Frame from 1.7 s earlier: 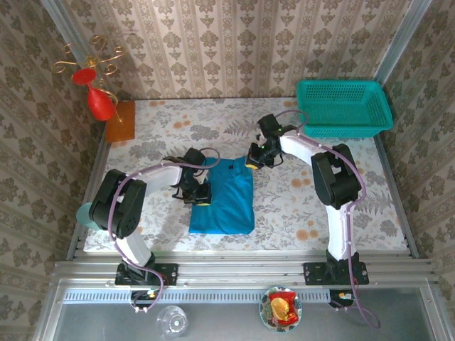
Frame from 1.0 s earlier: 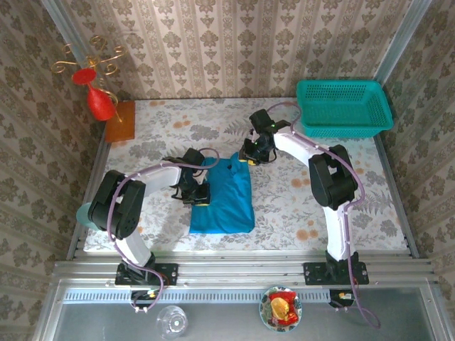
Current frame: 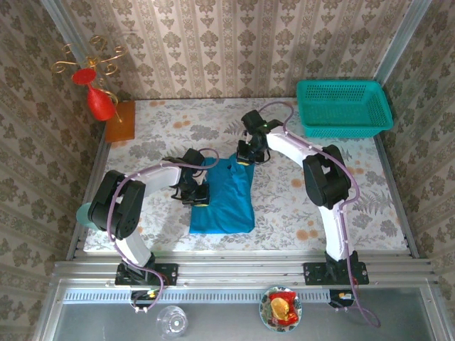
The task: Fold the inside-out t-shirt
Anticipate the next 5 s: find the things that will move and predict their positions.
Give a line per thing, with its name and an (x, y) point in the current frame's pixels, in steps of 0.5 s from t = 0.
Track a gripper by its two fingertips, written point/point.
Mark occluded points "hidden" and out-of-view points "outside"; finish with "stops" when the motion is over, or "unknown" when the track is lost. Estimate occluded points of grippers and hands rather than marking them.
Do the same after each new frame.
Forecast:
blue t-shirt: (225, 196) (225, 196) (225, 196) (225, 196) (225, 197) (229, 201) (232, 204) (236, 205) (240, 199) stops
robot's left gripper: (204, 204)/(206, 204) (204, 205)/(206, 205) (204, 205)/(206, 205) (204, 205)/(206, 205) (204, 205)/(206, 205) (204, 205)/(206, 205) (208, 208)/(210, 208) (210, 201)/(213, 201) (198, 170)/(205, 168) (212, 166)/(217, 164) (221, 166)/(222, 165)
robot's right gripper: (241, 162)/(241, 162) (246, 163)/(249, 164) (250, 159)/(257, 162) (248, 164)/(256, 168) (244, 162)/(251, 165) (246, 164)/(250, 166) (252, 167)/(253, 167) (259, 173)/(260, 174) (268, 168)/(268, 168) stops

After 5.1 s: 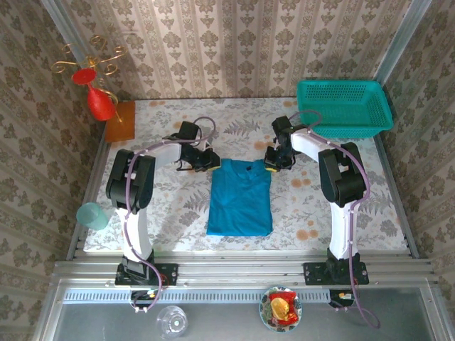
blue t-shirt: (240, 199) (240, 199) (240, 199) (240, 199) (240, 199) (240, 199) (240, 199) (240, 199) (240, 195) (237, 167) (240, 110)
robot's left gripper: (218, 166)/(220, 165) (211, 167)/(217, 165) (223, 163)/(224, 163) (215, 166)/(221, 164) (214, 165)/(221, 163) (216, 164)/(221, 163) (221, 164)/(222, 164) (220, 165)/(221, 164) (220, 164)/(221, 164) (214, 127)/(214, 127) (211, 98)/(212, 98)
robot's right gripper: (269, 169)/(270, 170) (270, 169)/(270, 169) (269, 169)/(270, 169) (269, 169)/(269, 170) (268, 170)/(269, 170) (268, 170)/(268, 170) (267, 170)/(268, 170) (262, 169)/(270, 172) (266, 169)/(267, 170) (262, 130)/(262, 131) (270, 101)/(271, 101)

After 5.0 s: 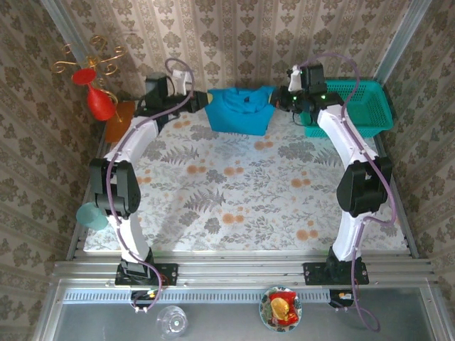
blue t-shirt: (240, 110) (233, 160) (232, 180) (233, 173) (233, 177) (233, 189) (233, 189) (234, 187) stops
robot's left gripper: (211, 97)/(211, 97) (207, 160)/(208, 160) (208, 169)/(209, 169) (215, 146)/(216, 146) (216, 157)/(217, 157) (211, 178)/(211, 178) (212, 171)/(213, 170) (202, 166)/(208, 164) (210, 173)/(213, 173) (217, 187)/(218, 187) (214, 180)/(214, 180)
robot's right gripper: (270, 100)/(271, 100) (257, 163)/(257, 163) (259, 183)/(260, 183) (261, 163)/(261, 163) (265, 171)/(266, 171) (260, 185)/(260, 185) (265, 184)/(265, 184) (264, 179)/(270, 180) (258, 173)/(270, 176) (240, 186)/(249, 190) (239, 182)/(248, 186)

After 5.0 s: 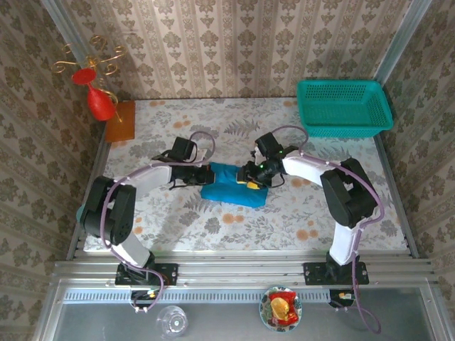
blue t-shirt: (235, 185) (235, 186) (235, 186) (235, 185) (234, 183) (232, 183) (232, 183) (232, 183) (232, 183) (232, 183) (198, 175)
robot's left gripper: (214, 180)/(214, 180) (218, 193)/(218, 193) (218, 193)/(219, 193) (225, 164)/(225, 164) (223, 168)/(223, 167) (214, 174)/(215, 174) (208, 184)/(212, 183) (199, 175)/(208, 173) (208, 180)/(213, 178) (208, 179)/(209, 179) (172, 174)/(173, 174)
robot's right gripper: (239, 182)/(248, 186) (221, 170)/(228, 174) (226, 158)/(233, 162) (239, 168)/(246, 172) (238, 172)/(245, 176) (234, 189)/(241, 193) (239, 194)/(247, 198) (258, 177)/(268, 182) (255, 183)/(265, 187) (255, 182)/(264, 186) (260, 182)/(270, 186)

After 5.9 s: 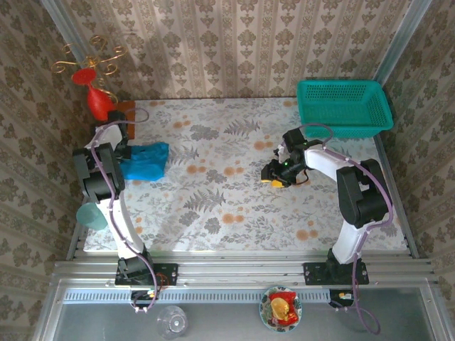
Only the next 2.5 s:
red goblet: (96, 97) (94, 95) (96, 96) (90, 99) stops
robot's left gripper: (115, 161)/(115, 161) (107, 155)/(117, 156) (108, 146)/(134, 144) (129, 170)/(154, 166) (133, 162)/(157, 159) (141, 163)/(165, 163)
robot's right gripper: (263, 181)/(272, 184) (264, 179)/(273, 183) (278, 174)/(299, 179) (303, 169)/(328, 173) (310, 160)/(336, 162) (307, 157)/(332, 159)

